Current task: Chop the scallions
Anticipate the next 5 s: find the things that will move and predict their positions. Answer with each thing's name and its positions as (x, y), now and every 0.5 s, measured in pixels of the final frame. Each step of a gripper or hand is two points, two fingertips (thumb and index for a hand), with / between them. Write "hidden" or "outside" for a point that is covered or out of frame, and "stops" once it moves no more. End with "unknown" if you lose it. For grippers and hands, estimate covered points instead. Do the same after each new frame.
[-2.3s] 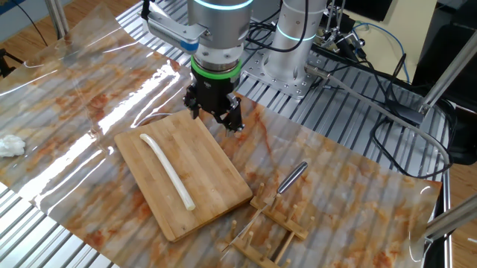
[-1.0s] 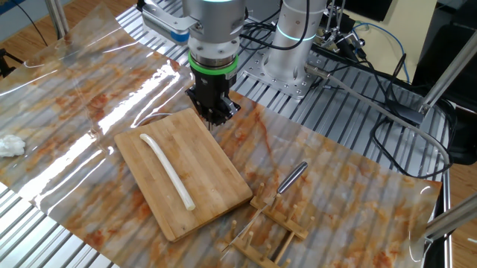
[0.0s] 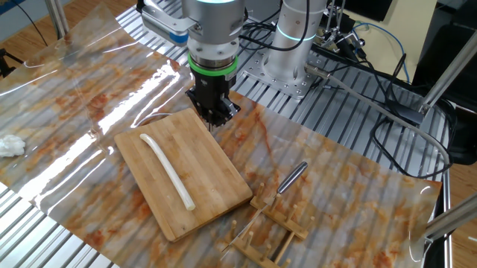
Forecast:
gripper: (212, 129)/(212, 129) (213, 129)/(213, 129) (215, 132)/(215, 132) (218, 135)/(218, 135) (218, 140)/(218, 140) (225, 153)/(225, 153) (234, 168)/(234, 168) (241, 180)/(241, 180) stops

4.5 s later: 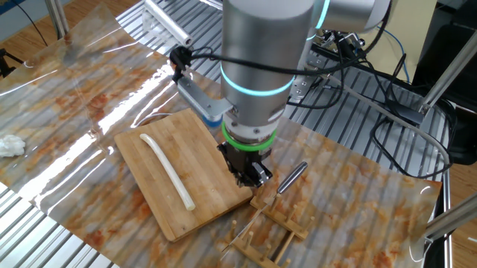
gripper: (241, 183)/(241, 183) (241, 182)/(241, 182) (245, 187)/(238, 181) (252, 199)/(246, 193) (259, 206)/(253, 199) (265, 208)/(258, 201) (268, 212)/(256, 199) (268, 216)/(256, 204) (263, 217)/(257, 211) (262, 220)/(256, 213) (261, 222)/(255, 216)

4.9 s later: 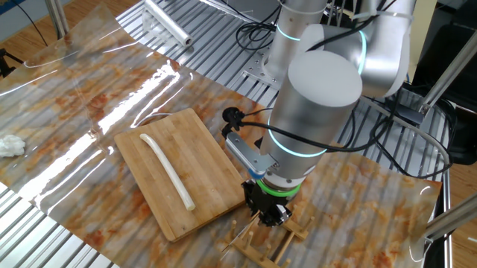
steel kitchen knife: (266, 207) (267, 209) (269, 209) (270, 210) (272, 205) (274, 197) (271, 182) (253, 174) (235, 176) (214, 175) (205, 175)
gripper: (261, 221)/(255, 215) (262, 224)/(256, 218) (261, 224)/(256, 219) (259, 221)/(259, 221) (262, 218)/(262, 218) (265, 207)/(265, 206) (265, 191)/(265, 191) (246, 185)/(246, 185) (220, 188)/(220, 188) (201, 185)/(201, 185) (192, 185)/(192, 185)

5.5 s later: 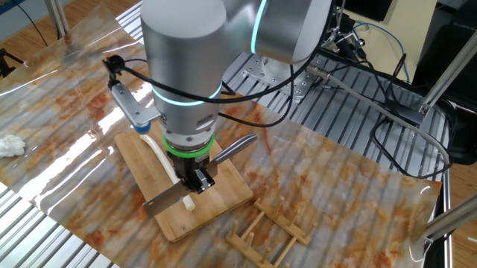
steel kitchen knife: (198, 176) (198, 178) (198, 177) (198, 180) (199, 184) (200, 187) (200, 187) (200, 187) (199, 187) (192, 186) (184, 186)
long white scallion stalk: (170, 170) (170, 170) (170, 170) (170, 170) (169, 170) (167, 169) (166, 168) (166, 168) (165, 167) (162, 167) (158, 167)

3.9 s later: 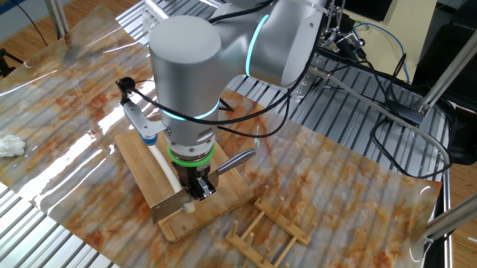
steel kitchen knife: (200, 187) (193, 186) (186, 186) (178, 186) (171, 185) (164, 185) (156, 185) (149, 184) (141, 184) (134, 183) (143, 180)
long white scallion stalk: (166, 167) (163, 167) (159, 167) (155, 167) (152, 167) (148, 167) (145, 167) (141, 166) (138, 166) (134, 166) (132, 166)
small white scallion piece: (189, 207) (186, 207) (184, 208) (182, 208) (179, 208) (177, 208) (175, 209) (172, 209) (170, 209) stops
gripper: (195, 197)/(194, 197) (195, 198)/(194, 197) (195, 196)/(195, 196) (195, 198)/(194, 198) (191, 199)/(191, 199) (181, 200)/(180, 200) (163, 200)/(162, 200) (143, 198)/(143, 197) (131, 196)/(131, 195) (127, 195)/(126, 195) (139, 194)/(138, 194)

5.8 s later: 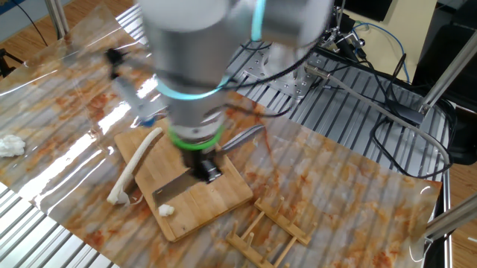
steel kitchen knife: (206, 166) (218, 159) (218, 157) (218, 153) (218, 151) (219, 150) (219, 151) (219, 152) (219, 152) (220, 152) (204, 154)
long white scallion stalk: (132, 166) (132, 166) (131, 166) (128, 165) (162, 172) (175, 172) stops
small white scallion piece: (166, 210) (166, 210) (166, 210) (166, 210) (166, 210) (166, 210) (166, 210) (171, 212) (176, 214) (180, 216) (180, 216)
human hand: outside outside (95, 219)/(122, 216) (118, 199)/(139, 194) (160, 204)/(178, 196) (181, 205)/(197, 193) (160, 210)/(174, 202) outside outside outside outside
gripper: (200, 177)/(200, 176) (209, 171)/(208, 171) (211, 167)/(211, 167) (209, 163)/(209, 163) (209, 163)/(209, 162) (210, 160)/(210, 160) (211, 162)/(210, 162) (210, 164)/(210, 163) (211, 161)/(211, 160) (209, 161)/(209, 161) (195, 163)/(195, 163)

